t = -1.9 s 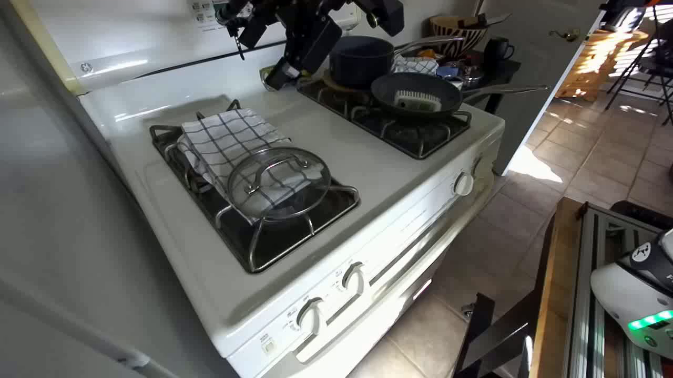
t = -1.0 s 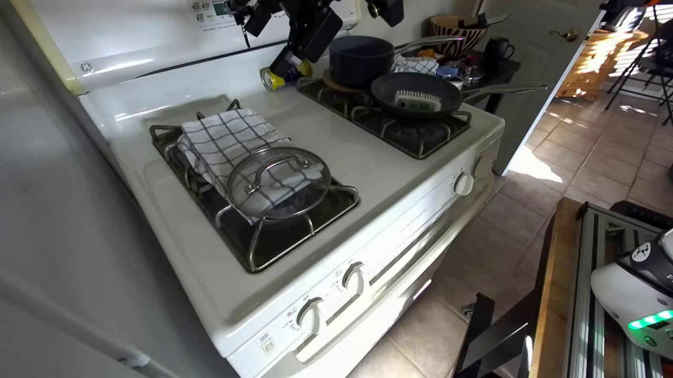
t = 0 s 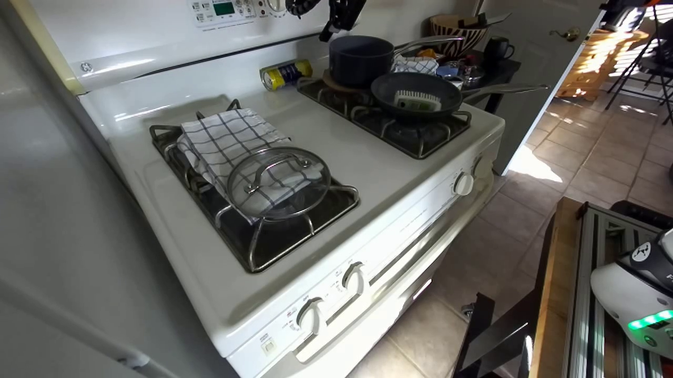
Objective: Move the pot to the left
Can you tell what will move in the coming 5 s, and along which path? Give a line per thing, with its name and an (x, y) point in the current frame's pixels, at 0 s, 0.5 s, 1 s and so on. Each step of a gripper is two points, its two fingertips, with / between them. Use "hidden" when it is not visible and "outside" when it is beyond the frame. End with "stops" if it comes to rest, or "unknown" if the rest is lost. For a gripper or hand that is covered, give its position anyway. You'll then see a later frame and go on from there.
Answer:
gripper: (299, 8)/(322, 41) (298, 9)/(321, 41) (298, 9)/(321, 41) (298, 8)/(321, 40) (299, 6)/(322, 38) (321, 13)/(344, 41) outside/(361, 21) outside/(362, 10) outside/(362, 10) outside/(374, 16) (354, 16)/(375, 35)

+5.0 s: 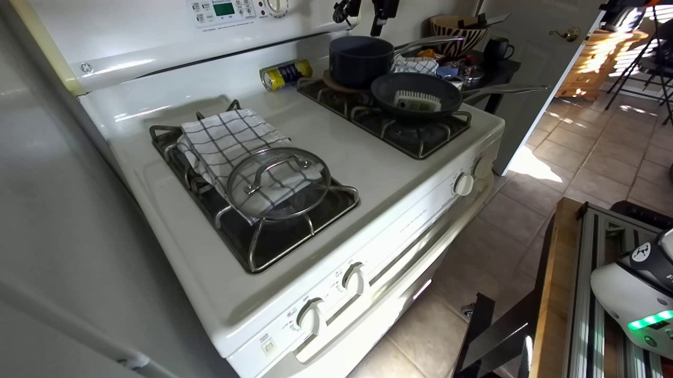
gripper: (354, 16)/(375, 35) (362, 22)/(378, 41) (362, 22)/(378, 41) (362, 22)/(378, 41) (362, 22)/(378, 41) (366, 32)/(382, 49) (376, 43)/(389, 58) (377, 53)/(385, 62) (374, 59)/(382, 68) (373, 62)/(381, 72) (373, 69)/(377, 76)

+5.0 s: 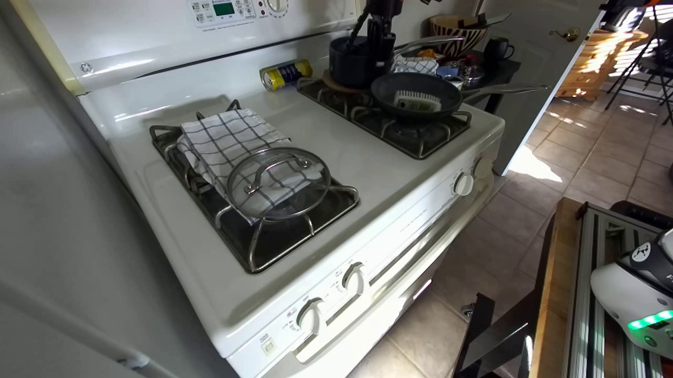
dark saucepan with metal handle: (365, 60) (369, 59) (361, 53) (353, 48) (332, 41) (310, 35) (291, 43) (273, 64) (263, 77) (253, 89) (242, 99)
gripper: (373, 69)/(377, 76) (372, 68)/(372, 68) (371, 68)/(371, 68) (360, 57)/(360, 57) (346, 51)/(346, 51) (329, 44)/(329, 44) (320, 50)/(320, 50) (308, 74)/(309, 74) (303, 93)/(303, 93) (292, 97)/(292, 97) (274, 105)/(274, 106)

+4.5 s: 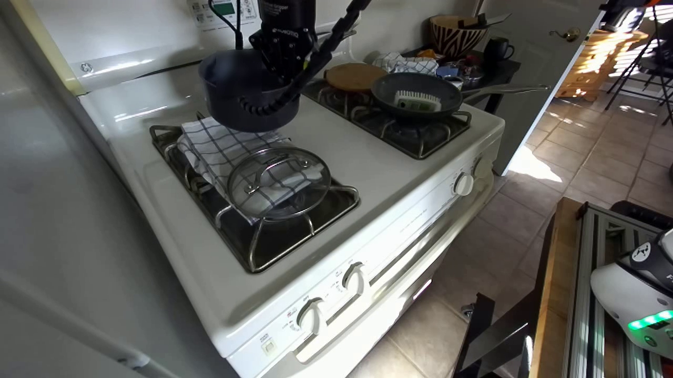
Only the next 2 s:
dark saucepan with metal handle: (253, 88) (243, 98) (232, 108) (225, 114) (226, 114)
gripper: (293, 96)/(293, 96) (275, 105)/(275, 105) (263, 116)/(263, 117) (261, 120)/(262, 120) (249, 89)/(272, 98)

